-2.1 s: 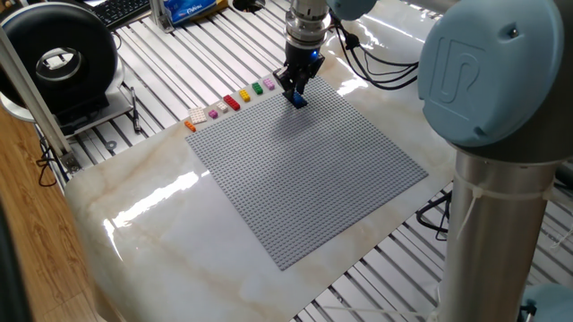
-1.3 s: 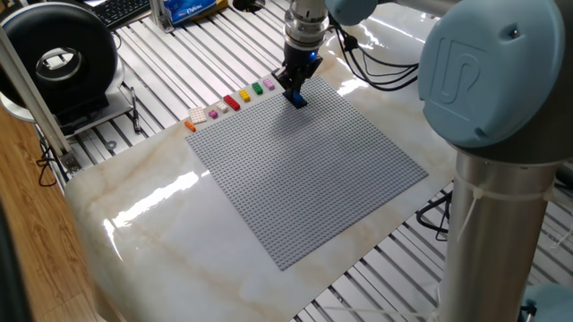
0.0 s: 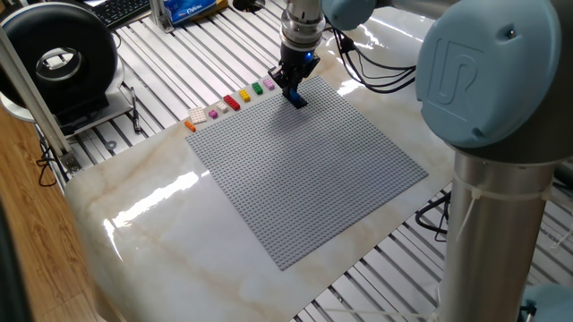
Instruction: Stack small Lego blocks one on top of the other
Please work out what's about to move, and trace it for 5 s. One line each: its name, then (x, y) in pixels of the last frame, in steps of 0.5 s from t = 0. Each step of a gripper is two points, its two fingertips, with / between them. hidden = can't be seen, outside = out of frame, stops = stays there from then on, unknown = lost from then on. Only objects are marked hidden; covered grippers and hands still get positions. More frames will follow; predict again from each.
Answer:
gripper: (286, 93)/(286, 93) (284, 92)/(284, 92) (284, 92)/(284, 92) (284, 92)/(290, 90) (275, 91)/(288, 85) (274, 92)/(288, 86) (276, 93)/(289, 88) (279, 93)/(291, 87) (279, 91)/(290, 86) (283, 90)/(289, 87) (284, 89)/(289, 87)

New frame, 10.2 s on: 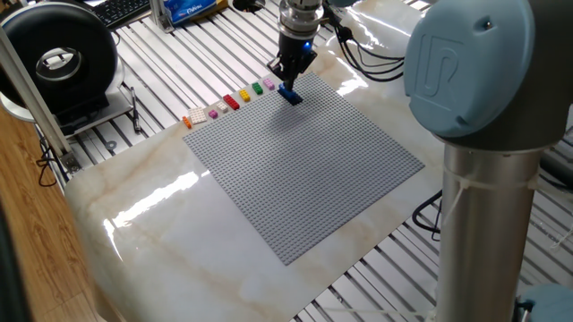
gripper: (287, 88)/(287, 88) (285, 91)/(286, 91) (286, 90)/(286, 90) (294, 88)/(294, 88) (298, 85)/(298, 85) (291, 85)/(291, 85) (288, 86)/(288, 86) (286, 88)/(286, 88) stops

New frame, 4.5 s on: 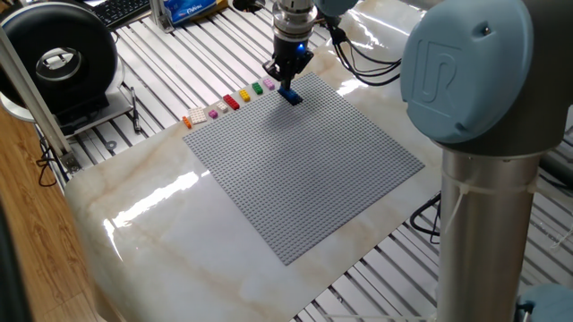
gripper: (282, 86)/(282, 86) (284, 84)/(284, 84) (287, 88)/(287, 88) (289, 92)/(289, 92) (287, 93)/(288, 92) (293, 91)/(294, 91) (299, 86)/(299, 86) (312, 78)/(313, 78) (317, 71)/(317, 71) stops

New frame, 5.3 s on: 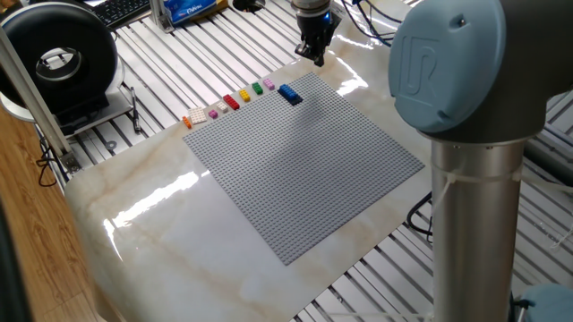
gripper: (318, 66)/(318, 65) (322, 63)/(323, 63) (328, 60)/(328, 59) (322, 63)/(322, 63) (322, 63)/(322, 63) (322, 67)/(322, 66) (322, 71)/(322, 71) (319, 72)/(320, 72) stops

